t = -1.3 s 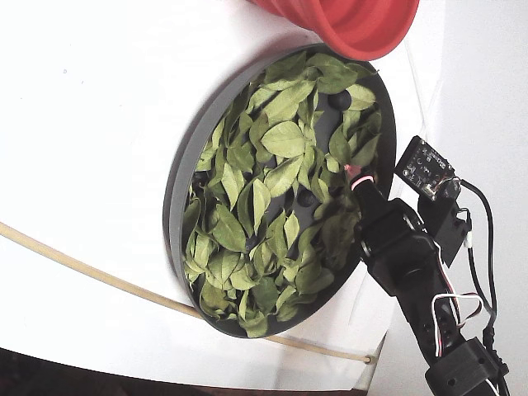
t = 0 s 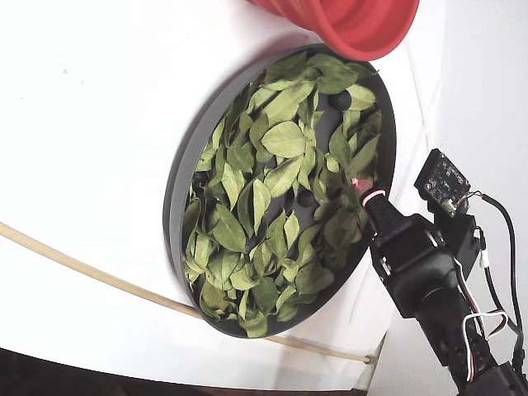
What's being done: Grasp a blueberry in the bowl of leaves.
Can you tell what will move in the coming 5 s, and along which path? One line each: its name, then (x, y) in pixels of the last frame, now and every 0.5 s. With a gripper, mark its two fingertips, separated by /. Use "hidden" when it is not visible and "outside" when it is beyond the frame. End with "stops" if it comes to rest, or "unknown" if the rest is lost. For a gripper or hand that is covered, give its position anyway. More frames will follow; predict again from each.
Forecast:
broad pale green leaf: (284, 139) (284, 139) (284, 139) (284, 140) (285, 141) (286, 141) (290, 142) (299, 144) (306, 145) stops
elongated pale green leaf: (283, 176) (283, 176) (283, 176) (283, 176) (283, 177) (284, 178) (284, 179) (285, 180) (286, 182) stops
gripper: (375, 205)/(370, 194) (358, 209)/(353, 198) (347, 212)/(342, 201) (350, 209)/(345, 197) (332, 213)/(326, 201) (320, 213)/(315, 201) (319, 206)/(315, 194) (317, 203)/(313, 193) (314, 202)/(310, 193) (314, 201)/(312, 195) (309, 205)/(309, 203)

